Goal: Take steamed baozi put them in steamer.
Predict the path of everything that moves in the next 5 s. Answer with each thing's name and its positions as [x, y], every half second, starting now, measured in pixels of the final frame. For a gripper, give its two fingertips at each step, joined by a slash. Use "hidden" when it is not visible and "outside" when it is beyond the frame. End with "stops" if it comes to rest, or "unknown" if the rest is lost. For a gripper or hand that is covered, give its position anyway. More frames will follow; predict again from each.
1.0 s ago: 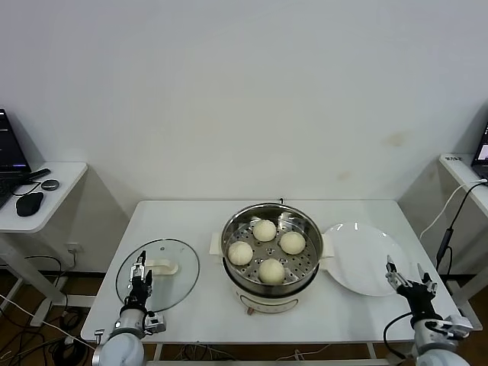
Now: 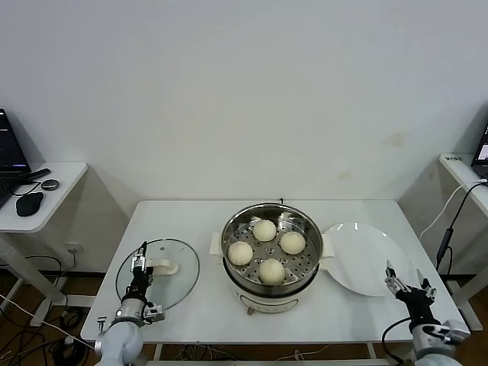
glass lid with white handle: [158, 275] [158, 275] [158, 275] [156, 275] [145, 270] [136, 256] [158, 245] [219, 235] [271, 229] [279, 237] [275, 241]
robot's left gripper: [146, 242]/[153, 259] [149, 241]/[155, 258] [152, 243]/[156, 256] [152, 248]/[153, 251] [142, 246]/[143, 248] [114, 228]/[116, 230] [136, 216]/[138, 219] [206, 202]/[207, 204] [262, 197]/[263, 200] [273, 206]/[274, 209] [272, 209]/[272, 212]
robot's right gripper: [423, 270]/[394, 260] [425, 271]/[396, 261] [426, 271]/[396, 261] [423, 272]/[394, 262] [420, 270]/[392, 260] [419, 269]/[390, 260] [424, 273]/[394, 264] [421, 280]/[392, 270] [419, 282]/[390, 272] [415, 282]/[387, 272] [415, 282]/[386, 272]

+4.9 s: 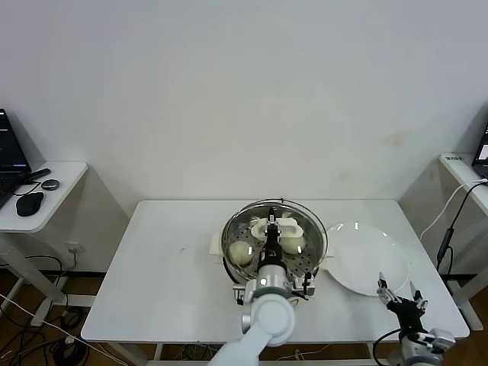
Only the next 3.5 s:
robot's left gripper: [273, 209]/[273, 211] [269, 211]/[269, 213] [268, 213]/[268, 216] [271, 215]/[271, 222] [261, 215]/[266, 237] [206, 206]/[225, 229] [151, 260]/[183, 271] [143, 298]/[178, 301]
robot's right gripper: [415, 282]/[386, 272] [413, 283]/[385, 272] [411, 282]/[383, 272] [411, 281]/[383, 271] [412, 282]/[384, 272] [404, 277]/[376, 269] [373, 290]/[344, 290] [366, 301]/[336, 305]

